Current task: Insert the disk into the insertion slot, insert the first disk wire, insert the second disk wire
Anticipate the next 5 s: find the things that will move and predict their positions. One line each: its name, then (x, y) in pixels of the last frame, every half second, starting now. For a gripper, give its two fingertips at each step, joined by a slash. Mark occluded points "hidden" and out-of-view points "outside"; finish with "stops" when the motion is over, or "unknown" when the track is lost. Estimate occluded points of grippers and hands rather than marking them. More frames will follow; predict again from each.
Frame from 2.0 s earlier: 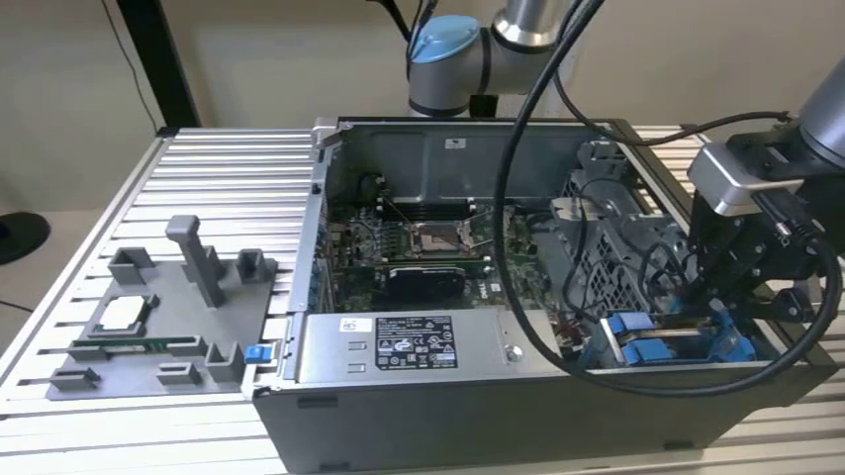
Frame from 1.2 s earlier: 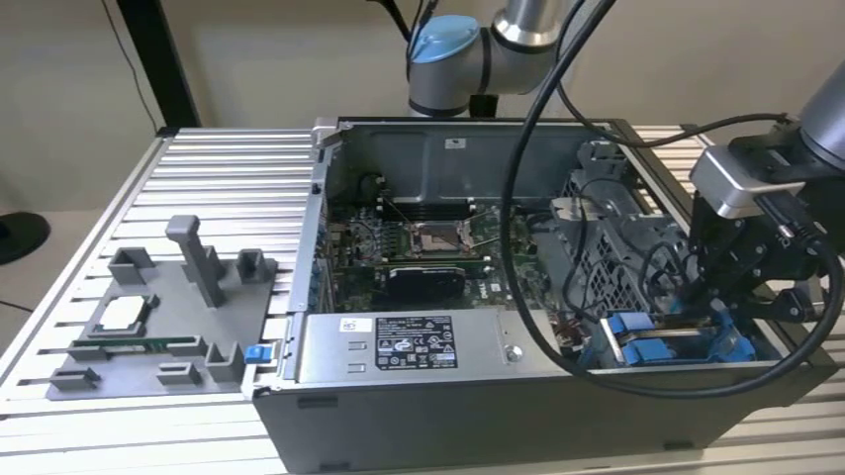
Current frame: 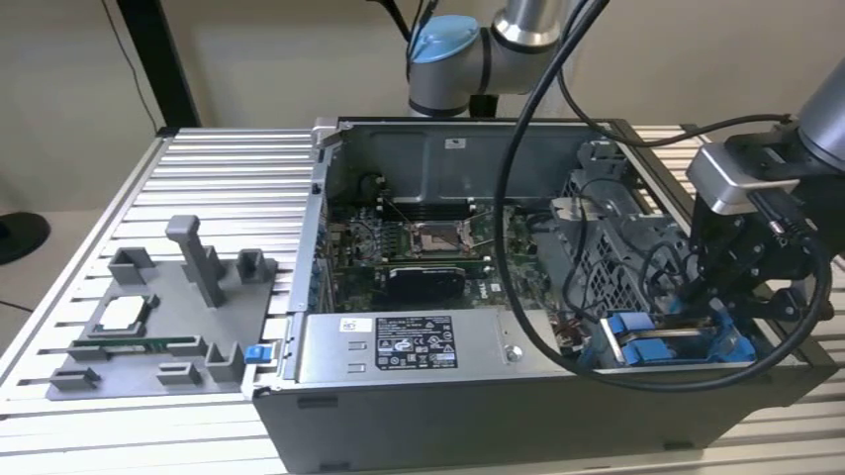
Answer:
black robot gripper: (679, 305)/(688, 314) (679, 305)/(689, 314) (680, 305)/(689, 314) (679, 305)/(688, 314) (679, 305)/(688, 314) (678, 305)/(688, 314) (678, 306)/(687, 315) (677, 307)/(686, 316) (675, 307)/(686, 318) (672, 305)/(687, 321) (684, 287)/(701, 305)

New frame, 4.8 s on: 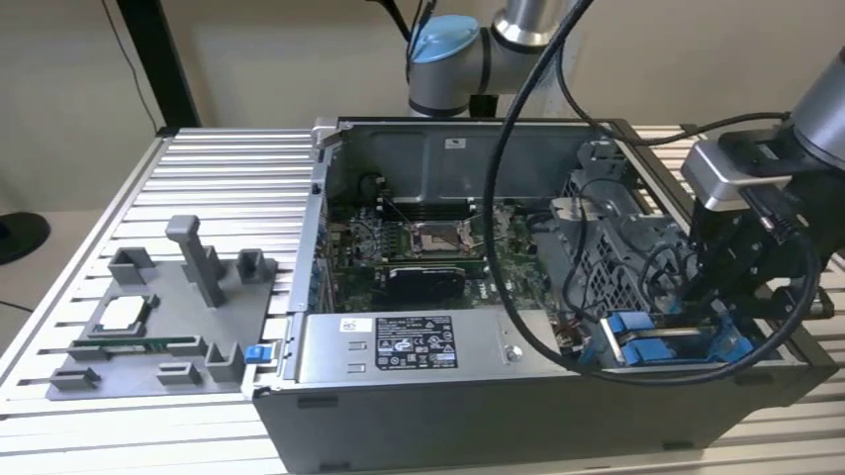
black robot gripper: (679, 293)/(695, 310) (692, 277)/(710, 297) (701, 268)/(720, 289) (708, 263)/(726, 284) (714, 263)/(733, 283) (716, 260)/(730, 279) stops

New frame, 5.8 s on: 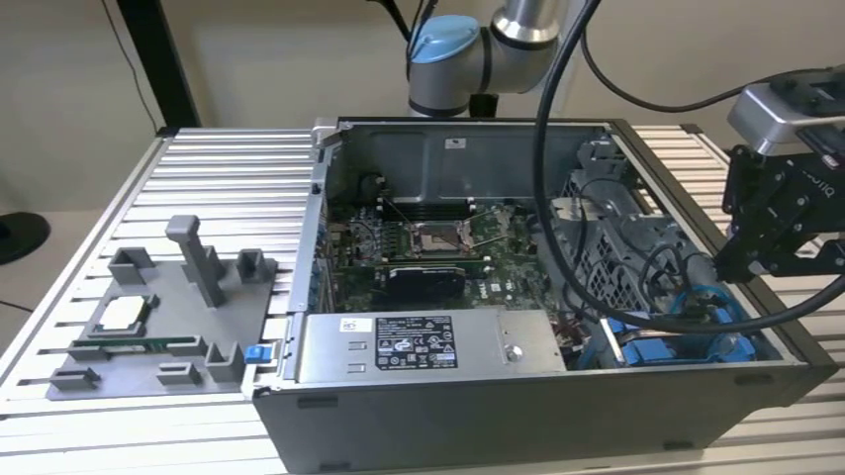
black robot gripper: (712, 263)/(723, 281) (712, 264)/(723, 281) (714, 269)/(721, 279) (715, 268)/(722, 276) (714, 265)/(720, 273) (704, 261)/(711, 269) (695, 258)/(702, 266) (686, 255)/(692, 263) (671, 257)/(678, 265) (657, 263)/(663, 271) (654, 279)/(660, 287)

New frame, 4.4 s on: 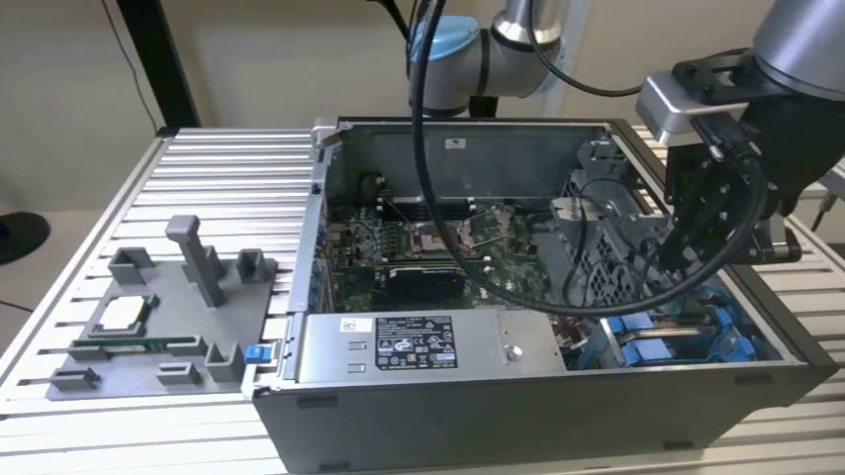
black robot gripper: (657, 260)/(664, 268) (654, 276)/(661, 284) (652, 287)/(659, 294) (652, 290)/(658, 298) (651, 294)/(658, 302) (651, 298)/(657, 306) (652, 298)/(659, 306) (654, 298)/(660, 306) (656, 299)/(662, 307) (661, 302)/(667, 310) (665, 304)/(672, 312)

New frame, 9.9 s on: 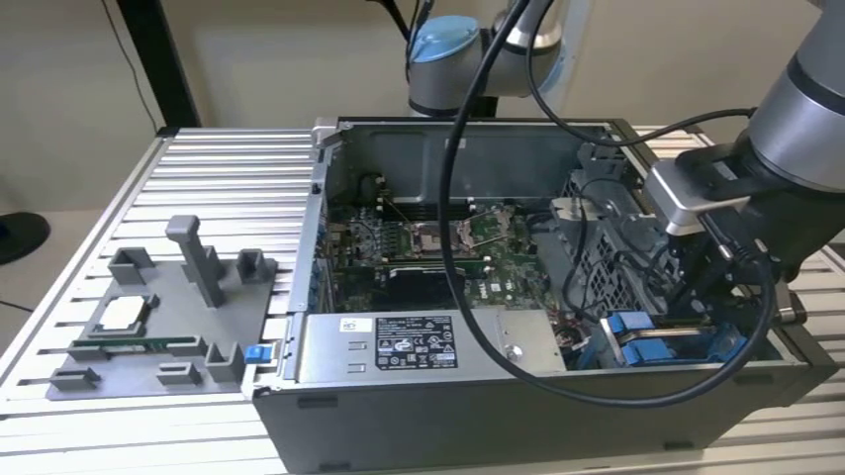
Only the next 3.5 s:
black robot gripper: (667, 307)/(673, 315) (667, 308)/(673, 316) (665, 307)/(674, 318) (663, 305)/(676, 321) (667, 298)/(682, 315) (677, 281)/(695, 299) (683, 269)/(701, 288) (688, 263)/(706, 282)

